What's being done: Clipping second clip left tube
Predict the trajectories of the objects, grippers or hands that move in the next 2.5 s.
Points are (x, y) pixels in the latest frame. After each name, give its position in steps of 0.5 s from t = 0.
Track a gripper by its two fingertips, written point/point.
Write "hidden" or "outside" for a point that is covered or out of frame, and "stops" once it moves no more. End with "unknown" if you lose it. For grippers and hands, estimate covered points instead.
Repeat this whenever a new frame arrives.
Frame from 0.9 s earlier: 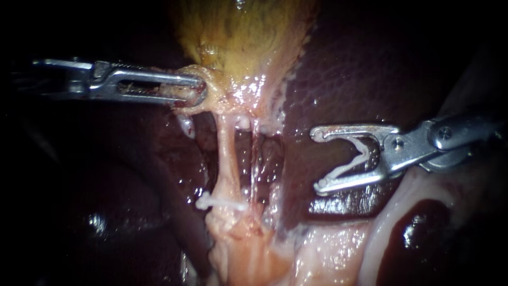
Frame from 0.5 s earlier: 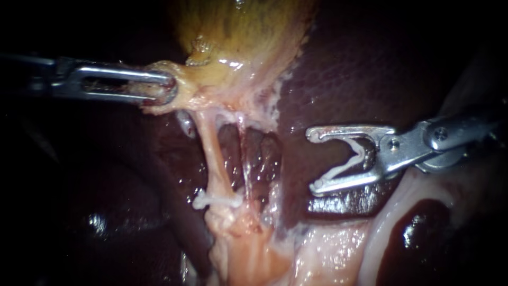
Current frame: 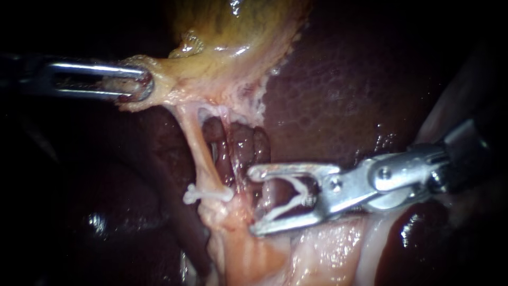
white surgical clip: (283, 196) (256, 177) (232, 185) (212, 212) (202, 214) (200, 207)
right gripper: (249, 172)/(252, 230) (226, 155)/(225, 207) (203, 163)/(203, 215) (181, 188)/(185, 244) (171, 208)/(175, 232) (169, 204)/(171, 217)

